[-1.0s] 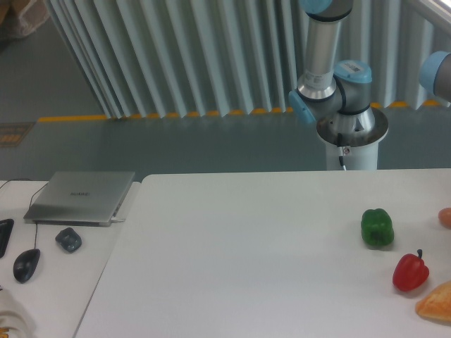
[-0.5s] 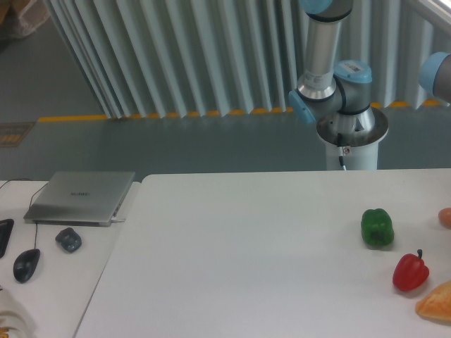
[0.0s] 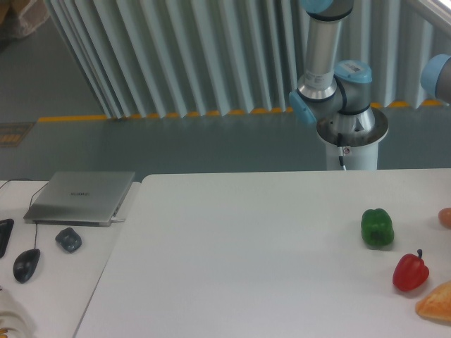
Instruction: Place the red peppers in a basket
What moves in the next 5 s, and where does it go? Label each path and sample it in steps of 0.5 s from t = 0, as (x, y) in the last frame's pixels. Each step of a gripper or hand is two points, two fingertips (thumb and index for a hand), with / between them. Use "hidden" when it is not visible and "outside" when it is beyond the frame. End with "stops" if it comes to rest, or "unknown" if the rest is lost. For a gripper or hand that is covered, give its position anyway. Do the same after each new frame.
red bell pepper: (410, 273) (410, 273) (410, 273) (410, 273) (410, 273) (410, 273) (407, 271) (408, 271) (406, 261) (440, 252) hidden
human hand: outside (15, 251)/(27, 241) (14, 254)/(26, 243) (11, 258)/(20, 247) (9, 259)/(17, 249) (7, 260)/(14, 251) (4, 259)/(11, 249) (1, 258)/(4, 249) stops
gripper: outside outside/(431, 207) (431, 258)/(390, 236) (427, 267)/(384, 250) (429, 269)/(387, 253) (429, 272)/(387, 256) (428, 275)/(387, 260) (421, 275)/(399, 267) (419, 265)/(399, 258) (439, 251)/(417, 245) outside

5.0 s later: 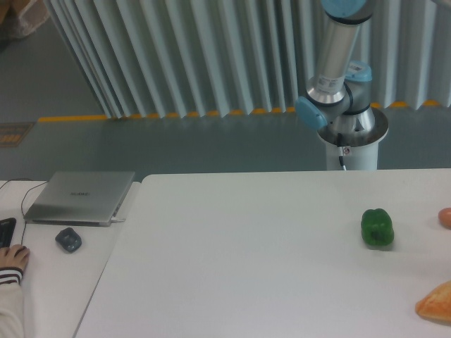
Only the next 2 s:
human hand: (0, 258)/(4, 248) (0, 258)/(4, 247) (0, 258)/(2, 247) (7, 258)/(15, 249) (1, 254)/(10, 244)
gripper: outside outside outside outside outside/(444, 186)

